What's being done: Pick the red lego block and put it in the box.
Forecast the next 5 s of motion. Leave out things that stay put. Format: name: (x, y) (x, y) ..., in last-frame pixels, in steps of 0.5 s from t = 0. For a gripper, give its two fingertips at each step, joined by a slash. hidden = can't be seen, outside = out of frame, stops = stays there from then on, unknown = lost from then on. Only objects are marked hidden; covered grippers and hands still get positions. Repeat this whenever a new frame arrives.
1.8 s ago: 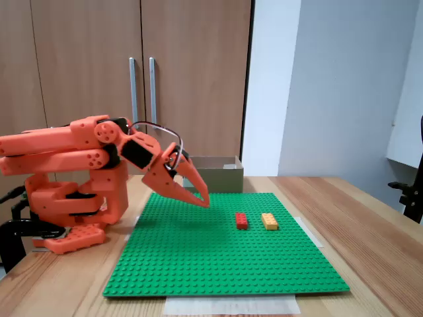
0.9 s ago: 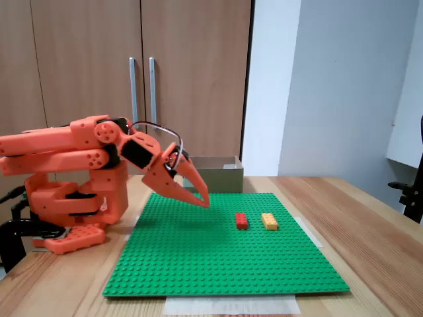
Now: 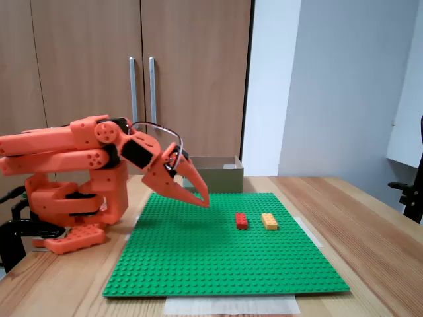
gripper: (205, 215)/(205, 215) (205, 215)/(205, 215) (205, 214)/(205, 214) (205, 215)/(205, 215) (210, 202)/(210, 202) (222, 195)/(230, 191) (227, 203)/(251, 196) (233, 209)/(256, 207) (231, 220)/(253, 220) (231, 223)/(254, 224) (232, 225)/(247, 225)

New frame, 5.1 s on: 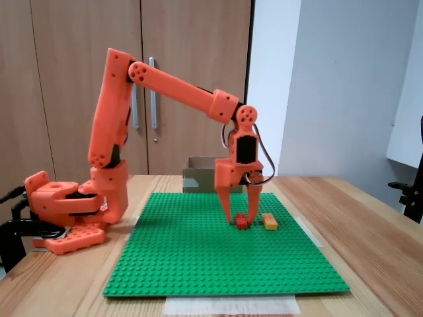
red lego block: (241, 221) (238, 221) (235, 221) (241, 191) (224, 155) (220, 129) (217, 111) (212, 127) (210, 153) hidden hidden
gripper: (233, 225)/(246, 225) (233, 225)/(242, 225) (230, 225)/(238, 225) (239, 192)/(246, 190) (220, 155)/(227, 152) (212, 126)/(217, 121) (217, 113)/(221, 109) (211, 127)/(215, 125) (208, 158)/(213, 157) (209, 172)/(213, 171) (211, 181)/(215, 179)

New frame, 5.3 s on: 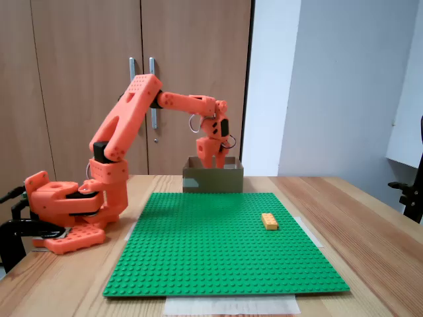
gripper: (212, 181)/(216, 180) (210, 183)/(217, 180) (216, 157)/(222, 153) (231, 124)/(232, 122) (247, 104)/(247, 104) (249, 121)/(249, 121) (223, 163)/(223, 163) (217, 192)/(217, 192) (215, 202)/(215, 202) (211, 209)/(211, 209) (207, 214)/(207, 214)

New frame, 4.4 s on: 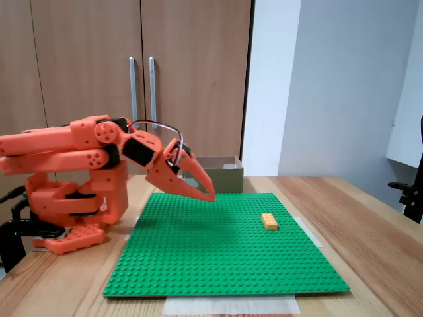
gripper: (212, 209)/(212, 208) (207, 213)/(207, 213) (205, 215)/(205, 215) stops

